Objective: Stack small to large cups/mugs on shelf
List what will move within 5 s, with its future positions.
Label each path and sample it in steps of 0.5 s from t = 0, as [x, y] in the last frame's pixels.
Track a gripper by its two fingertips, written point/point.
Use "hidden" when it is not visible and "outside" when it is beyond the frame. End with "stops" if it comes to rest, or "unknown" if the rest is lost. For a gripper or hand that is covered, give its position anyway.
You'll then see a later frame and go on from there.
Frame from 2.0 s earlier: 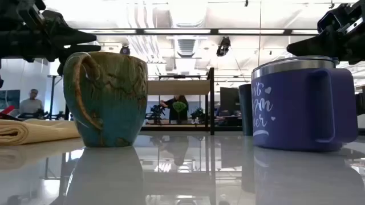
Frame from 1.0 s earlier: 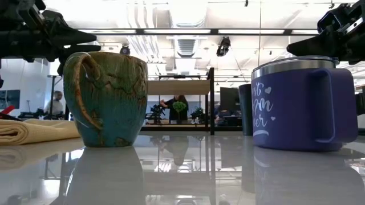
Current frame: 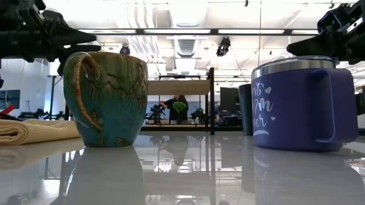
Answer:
dark tall cup: [253, 110] [253, 110] [253, 110] [253, 110] [253, 110] [253, 110] [253, 110] [253, 110] [252, 109] [251, 109] [248, 95]
robot's right gripper: [287, 49]/[287, 49] [286, 39]/[286, 40] [288, 21]/[288, 21] [288, 8]/[288, 8] [258, 31]/[261, 33] [262, 59]/[274, 63] [257, 85]/[268, 88] [255, 93]/[265, 95] [252, 95]/[261, 97] [255, 97]/[256, 97] [255, 88]/[255, 88]

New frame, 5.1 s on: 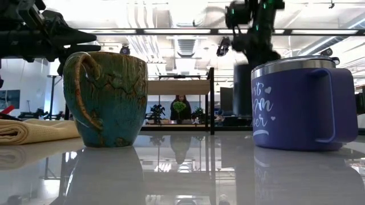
dark tall cup: [247, 90] [229, 45] [206, 44] [197, 49] [201, 58] [203, 59] [201, 59] [198, 60] stops
robot's right gripper: [250, 78]/[250, 78] [238, 30]/[238, 30] [216, 44]/[216, 44] [204, 44]/[204, 44] [208, 52]/[208, 52] [212, 52]/[212, 52] [207, 51]/[207, 51] [202, 51]/[205, 53] [202, 50]/[206, 52] [211, 29]/[215, 31] [225, 24]/[229, 27]

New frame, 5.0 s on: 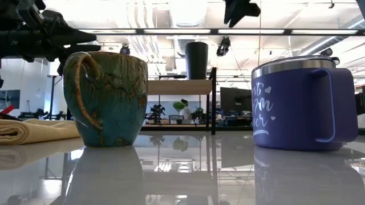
robot's left gripper: [99, 49]/[96, 41] [99, 49]/[96, 41] [99, 41]/[95, 32] [100, 30]/[97, 20] [100, 41]/[97, 31] [101, 25]/[96, 14] [110, 29]/[108, 19] [115, 40]/[113, 30] [116, 54]/[116, 46] [114, 61]/[114, 55] [111, 77]/[111, 73]
robot's right gripper: [225, 24]/[229, 27] [237, 28]/[239, 32] [247, 26]/[250, 31] [250, 26]/[253, 31] [254, 20]/[258, 26] [262, 12]/[272, 20] [258, 1]/[267, 9] outside outside outside outside

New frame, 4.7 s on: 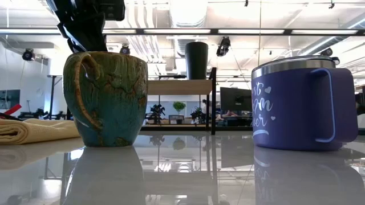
green and teal ceramic mug: [106, 99] [102, 88] [98, 77] [109, 67] [129, 57] [142, 53] [145, 58] [147, 62] stops
robot's left gripper: [113, 66]/[113, 61] [112, 84]/[113, 80] [117, 81]/[117, 80] [123, 32]/[123, 32] [134, 38]/[134, 37] [143, 57]/[143, 57] [148, 62]/[148, 62] [144, 62]/[145, 61] [143, 62]/[144, 62] [140, 53]/[141, 52] [131, 16]/[132, 14]
robot's right gripper: outside outside outside outside outside outside outside outside outside outside [299, 9]/[316, 16]

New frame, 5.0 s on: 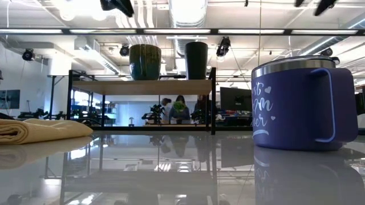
purple lidded travel mug: [303, 104] [303, 104] [303, 104] [303, 104] [293, 104] [192, 101] [74, 96] [74, 96] [74, 96] [65, 96] [56, 96]
robot's left gripper: [131, 16]/[132, 14] outside [100, 6]/[100, 1] [89, 22]/[87, 15] [92, 20]/[91, 13] [92, 21]/[91, 14] [74, 33]/[73, 26] [127, 8]/outside [143, 11]/outside [159, 26]/outside [154, 50]/[135, 32]
robot's right gripper: [299, 9]/[316, 16] [329, 4]/[352, 18] [362, 43]/outside [362, 59]/[363, 59] [333, 115]/[333, 115] [218, 73]/[218, 73] [232, 61]/[232, 61] [264, 35]/[269, 38] [303, 10]/[321, 23] [329, 8]/[348, 22] [353, 9]/outside

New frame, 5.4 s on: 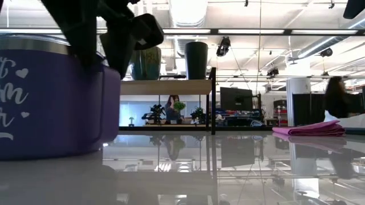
purple lidded travel mug: [49, 97] [49, 97] [48, 97] [48, 97] [59, 98] [64, 99] [50, 97] stops
robot's left gripper: [122, 68]/[98, 54] outside outside outside [12, 76]/[12, 76] [30, 97]/[30, 97] [9, 43]/[9, 43] outside outside outside outside
robot's right gripper: [352, 20]/outside [344, 17]/outside [309, 4]/[324, 15] [238, 13]/[238, 13] [178, 59]/[179, 59] [75, 63]/[75, 63] [85, 44]/[86, 44] [140, 53]/[140, 53] [126, 63]/[126, 63] [150, 25]/[150, 25] [159, 35]/[159, 35]

